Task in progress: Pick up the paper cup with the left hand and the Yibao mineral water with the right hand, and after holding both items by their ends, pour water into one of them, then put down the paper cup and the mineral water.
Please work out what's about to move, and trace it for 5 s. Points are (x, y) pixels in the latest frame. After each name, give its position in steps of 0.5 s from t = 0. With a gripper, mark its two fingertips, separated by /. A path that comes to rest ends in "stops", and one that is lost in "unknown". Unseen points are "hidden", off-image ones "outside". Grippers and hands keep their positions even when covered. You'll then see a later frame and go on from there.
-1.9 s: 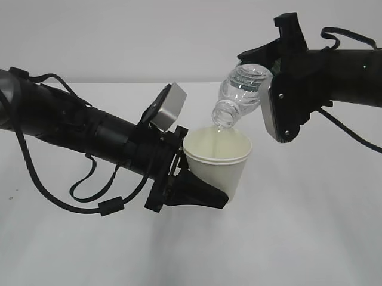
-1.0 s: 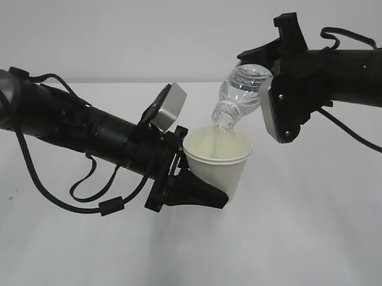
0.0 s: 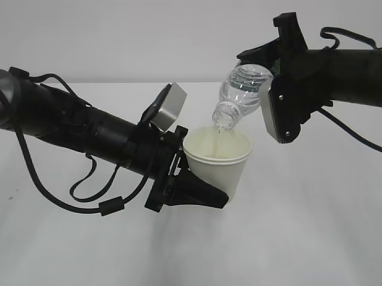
robot's right gripper: (249, 81)/(243, 57) (249, 81)/(243, 56) (249, 81)/(243, 56) (249, 81)/(243, 56) (249, 81)/(243, 56) (250, 77)/(244, 53) (249, 75)/(243, 51) stops

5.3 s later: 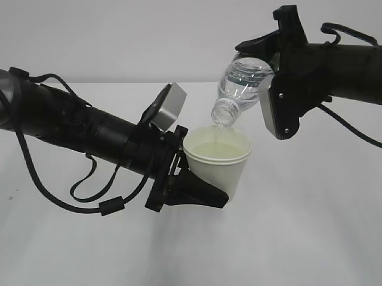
white paper cup: (217, 164) (217, 164) (217, 164) (217, 164) (217, 164) (217, 164) (218, 161) (218, 158) (218, 158) (219, 156) (219, 154)
clear plastic water bottle: (248, 82) (248, 82) (248, 82) (248, 80) (248, 79) (248, 77) (248, 74) (248, 71) (248, 68) (248, 63) (248, 56)
robot's left gripper: (226, 173)/(224, 195) (226, 173)/(224, 195) (226, 173)/(224, 195) (226, 173)/(224, 195) (226, 173)/(224, 195) (226, 173)/(224, 195) (227, 169)/(226, 191) (228, 166)/(227, 188) (228, 166)/(227, 187) (229, 163)/(228, 185) (229, 162)/(229, 184)
robot's right gripper: (248, 73)/(242, 48) (248, 73)/(242, 48) (248, 72)/(242, 48) (248, 72)/(242, 48) (248, 71)/(243, 47) (247, 71)/(243, 46) (247, 71)/(243, 45) (246, 71)/(244, 45) (245, 71)/(245, 44) (241, 68)/(243, 40) (240, 68)/(245, 40)

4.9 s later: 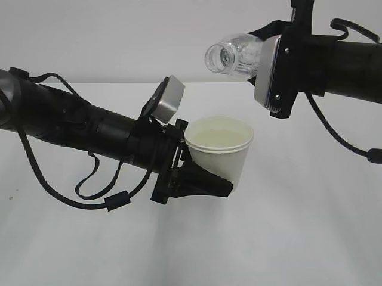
clear plastic water bottle: (248, 58) (248, 52) (247, 46) (248, 41) (249, 37) (251, 36) (253, 35) (256, 35) (260, 36) (265, 37) (281, 40)
robot's right gripper: (240, 68)/(244, 40) (239, 68)/(246, 40) (238, 67)/(247, 41) (237, 67)/(247, 41) (236, 66)/(248, 42) (235, 65)/(249, 43) (234, 63)/(250, 45) (233, 62)/(250, 47) (233, 60)/(251, 48) (242, 65)/(260, 55) (258, 67)/(277, 58)

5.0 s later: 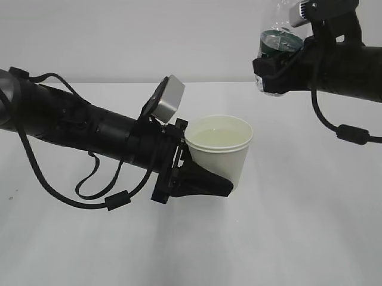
white paper cup: (219, 154) (219, 154) (219, 153) (219, 153) (219, 153) (219, 153) (219, 151) (219, 143) (208, 115) (181, 86) (161, 79)
clear plastic water bottle: (282, 41) (306, 43) (310, 58) (325, 64) (340, 70) (356, 76) (350, 85) (346, 89) stops
robot's left gripper: (229, 162)/(229, 183) (229, 162)/(229, 183) (229, 161)/(229, 183) (229, 161)/(229, 183) (229, 161)/(229, 183) (229, 161)/(229, 182) (229, 161)/(229, 182) (230, 152)/(232, 172) (219, 123)/(225, 140) (190, 94)/(200, 105) (170, 89)/(180, 99)
robot's right gripper: (260, 67)/(279, 58) (282, 67)/(302, 59) (287, 86)/(307, 79) (294, 93)/(312, 87) (317, 97)/(338, 93) (331, 99)/(353, 96) (325, 111)/(346, 108) stops

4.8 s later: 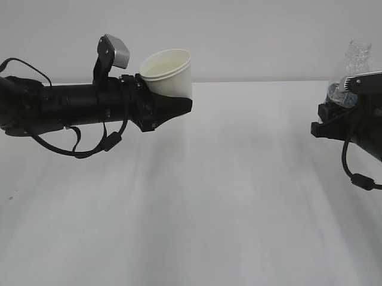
white paper cup: (168, 81) (153, 77) (136, 74) (112, 70) (87, 67) (71, 66) (62, 64) (51, 64) (48, 68) (46, 75) (43, 84)
robot's left gripper: (177, 91)/(187, 102) (162, 87)/(172, 98) (142, 85)/(154, 95) (115, 81)/(128, 88) (88, 78)/(103, 83) (72, 79)/(89, 82) (62, 77)/(79, 80) (50, 77)/(68, 79) (45, 79)/(64, 80) (42, 89)/(60, 90) (42, 95)/(61, 96)

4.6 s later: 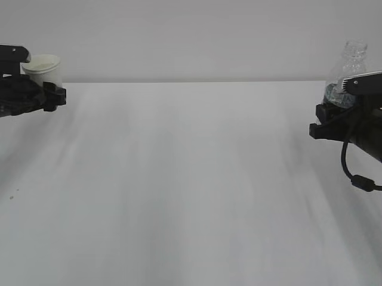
white paper cup: (45, 77) (42, 86) (38, 96) (35, 104) (35, 112) (35, 119) (36, 126) (37, 132) (39, 138) (41, 139) (42, 139)
clear plastic water bottle: (343, 90) (342, 90) (341, 91) (340, 93) (338, 101) (336, 110) (334, 117) (335, 116) stops
robot's left gripper: (41, 90)/(60, 91) (44, 96)/(62, 97) (41, 105)/(60, 106) (32, 116)/(52, 116) (29, 124)/(49, 124) (33, 131)/(52, 131) (33, 133)/(53, 133) (36, 144)/(55, 144) (37, 148)/(56, 148) (40, 148)/(60, 148) (38, 147)/(63, 148)
robot's right gripper: (321, 112)/(341, 107) (320, 112)/(341, 107) (320, 112)/(340, 107) (318, 112)/(339, 107) (314, 125)/(334, 122) (314, 130)/(334, 127) (312, 134)/(332, 131) (312, 132)/(331, 129) (312, 132)/(331, 129) stops

